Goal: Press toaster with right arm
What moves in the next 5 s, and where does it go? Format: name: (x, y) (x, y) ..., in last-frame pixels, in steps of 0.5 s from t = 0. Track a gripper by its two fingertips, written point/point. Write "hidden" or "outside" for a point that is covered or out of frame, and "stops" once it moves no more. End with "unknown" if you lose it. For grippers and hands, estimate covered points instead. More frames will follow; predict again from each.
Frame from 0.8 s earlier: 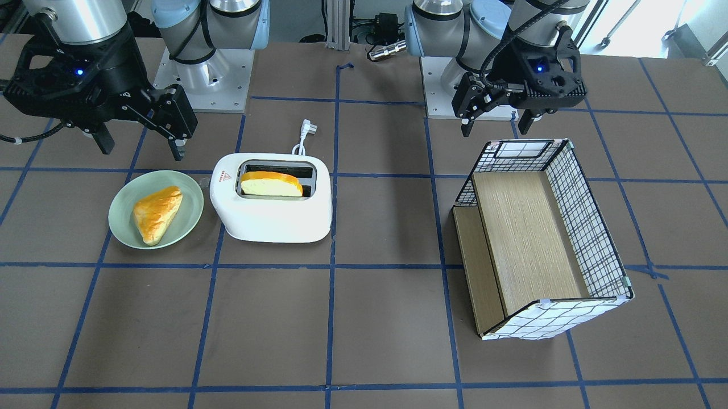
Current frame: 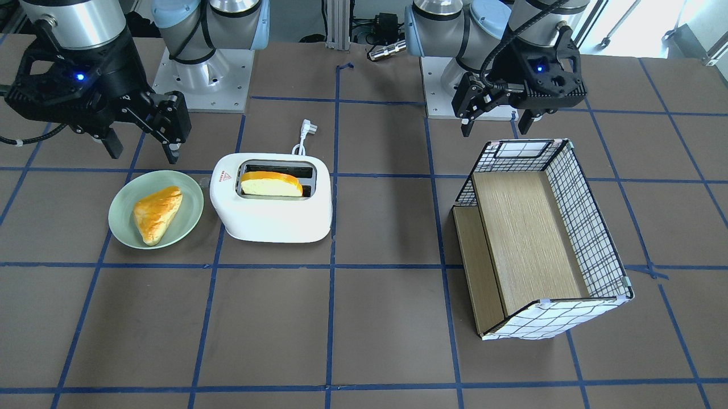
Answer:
robot's right gripper: (177, 161)/(123, 156) (177, 159)/(169, 158) (186, 171)/(186, 171) (197, 176)/(197, 176) (210, 175)/(210, 175) (211, 175)/(210, 175) (213, 179)/(212, 179) (213, 182)/(213, 182) (206, 184)/(206, 184) stops

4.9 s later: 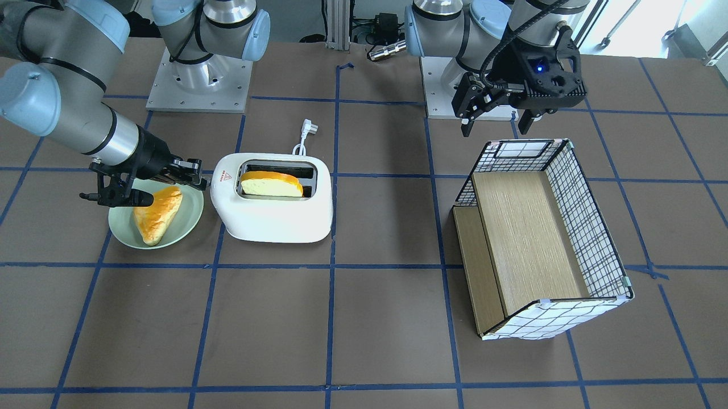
robot's right gripper: (206, 188)/(205, 188) (208, 187)/(208, 187) (208, 188)/(208, 188) (205, 190)/(205, 190) (207, 193)/(207, 193) (210, 197)/(210, 197) (213, 201)/(213, 201) (211, 201)/(211, 201) (171, 191)/(163, 190) (144, 170)/(92, 163) (166, 155)/(102, 145)

